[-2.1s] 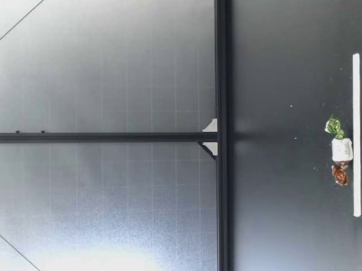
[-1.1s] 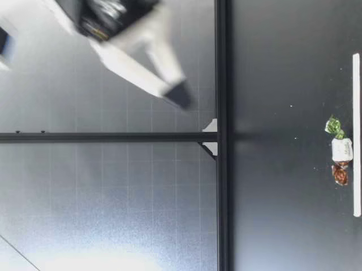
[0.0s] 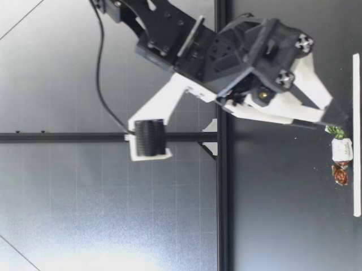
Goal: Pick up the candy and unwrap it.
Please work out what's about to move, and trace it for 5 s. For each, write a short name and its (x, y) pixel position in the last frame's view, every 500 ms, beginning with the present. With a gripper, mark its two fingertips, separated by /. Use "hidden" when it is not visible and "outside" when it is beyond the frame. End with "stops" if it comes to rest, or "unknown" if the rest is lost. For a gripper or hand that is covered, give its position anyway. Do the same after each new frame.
green, white and orange candy wrapper: (340, 151) (341, 152) (302, 163) (222, 164) (139, 160) (122, 160) (124, 160) (114, 162) (103, 166) stops
robot's left gripper: outside outside outside outside (117, 207)/(113, 220) (118, 193)/(115, 203) (116, 190)/(115, 191) (114, 207)/(114, 207) (98, 199)/(98, 199) (95, 208)/(95, 208) (92, 202)/(92, 202)
robot's right gripper: (329, 118)/(296, 119) (332, 122)/(313, 122) (304, 127)/(304, 127) (172, 118)/(172, 118) (123, 123)/(123, 123) (120, 124)/(120, 124) (120, 124)/(120, 124) (107, 114)/(107, 114) (93, 135)/(93, 135) (91, 118)/(91, 118) (92, 130)/(92, 130)

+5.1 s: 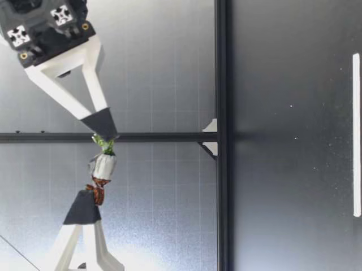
green, white and orange candy wrapper: (103, 168) (116, 171) (110, 171) (103, 171) (111, 180) (117, 173) (123, 170) (126, 166) (129, 160) (120, 153) (127, 142)
small pale candy piece: hidden hidden hidden hidden hidden hidden hidden hidden (142, 165) (357, 182) hidden
robot's left gripper: (93, 202)/(93, 202) (102, 207)/(102, 207) (93, 208)/(93, 208) (87, 209)/(87, 209) (87, 209)/(87, 209) (102, 212)/(102, 214) (130, 190)/(127, 196) (138, 173)/(135, 172) (154, 173)/(152, 168) (169, 184)/(170, 178) (127, 194)/(125, 194)
robot's right gripper: (97, 128)/(97, 128) (66, 125)/(79, 123) (64, 153)/(77, 147) (72, 166)/(84, 158) (86, 163)/(87, 162) (92, 159)/(92, 159) (95, 151)/(95, 151) (93, 152)/(93, 152) (108, 144)/(108, 144) (98, 132)/(98, 132) (109, 126)/(109, 126)

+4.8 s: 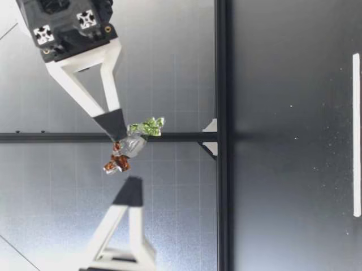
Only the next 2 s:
green, white and orange candy wrapper: (132, 145) (119, 137) (158, 119) (315, 83) (318, 71)
robot's left gripper: (139, 188)/(138, 188) (102, 199)/(102, 200) (97, 201)/(96, 202) (96, 201)/(95, 202) (88, 205)/(86, 206)
robot's right gripper: (108, 126)/(108, 126) (97, 117)/(97, 117) (97, 104)/(99, 104) (92, 96)/(100, 98) (62, 86)/(74, 90)

